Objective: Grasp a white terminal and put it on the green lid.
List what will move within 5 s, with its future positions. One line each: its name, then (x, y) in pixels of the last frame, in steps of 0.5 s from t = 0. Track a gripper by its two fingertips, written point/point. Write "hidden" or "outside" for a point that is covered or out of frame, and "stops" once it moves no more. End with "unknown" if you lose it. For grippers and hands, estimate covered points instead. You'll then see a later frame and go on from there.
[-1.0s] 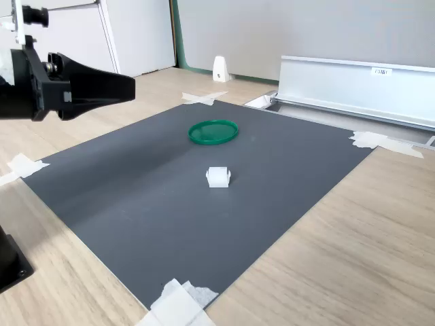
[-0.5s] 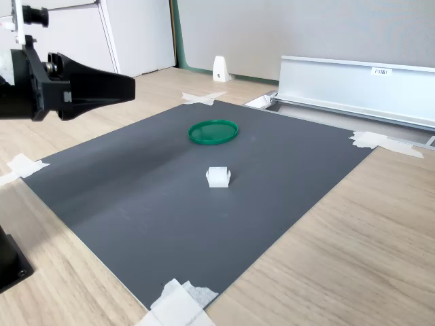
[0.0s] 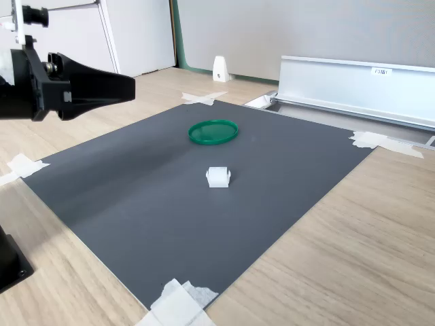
white terminal: (218, 177) (218, 177) (218, 177) (218, 177) (218, 177) (218, 177) (218, 177) (218, 177) (213, 161) (208, 133) (211, 124)
gripper: (127, 88)/(127, 88) (127, 84)/(127, 84) (126, 57)/(126, 57) (155, 64)/(155, 64) (169, 96)/(170, 96) (159, 126)/(208, 131) (191, 157)/(241, 167) (199, 171)/(243, 183) (209, 174)/(230, 180) (200, 103)/(220, 104) (203, 119)/(221, 121)

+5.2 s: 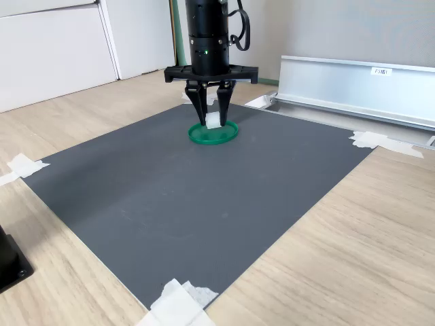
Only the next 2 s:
gripper: (205, 119)/(223, 120) (195, 119)/(226, 121) (201, 90)/(226, 90) (208, 14)/(209, 14) (137, 58)/(137, 58)

